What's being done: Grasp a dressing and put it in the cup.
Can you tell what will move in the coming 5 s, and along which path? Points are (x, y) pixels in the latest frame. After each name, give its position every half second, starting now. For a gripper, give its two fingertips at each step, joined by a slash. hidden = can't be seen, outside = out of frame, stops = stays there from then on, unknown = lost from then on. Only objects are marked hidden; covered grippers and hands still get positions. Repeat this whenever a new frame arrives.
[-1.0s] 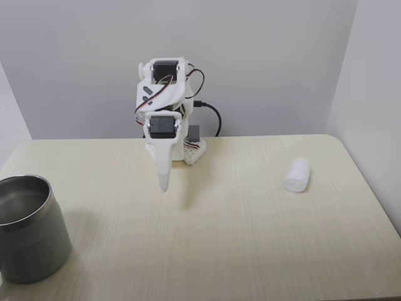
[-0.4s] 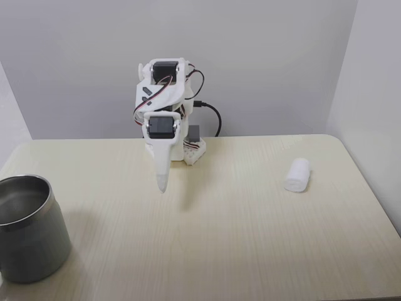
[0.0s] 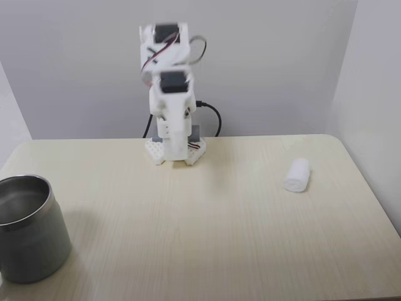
white rolled gauze dressing: (298, 175) (298, 175) (298, 175) (292, 173) (286, 172) (279, 139) (208, 134) (95, 153) (5, 168) hidden hidden
white robot gripper: (176, 154)/(176, 157) (256, 130)/(291, 125) (274, 169)/(314, 176) (274, 169)/(305, 175) (274, 169)/(296, 175) (268, 140)/(290, 143) (200, 135)/(216, 138) (92, 151)/(96, 157) (6, 164)/(0, 171) (2, 170)/(0, 169) (3, 172)/(0, 170)

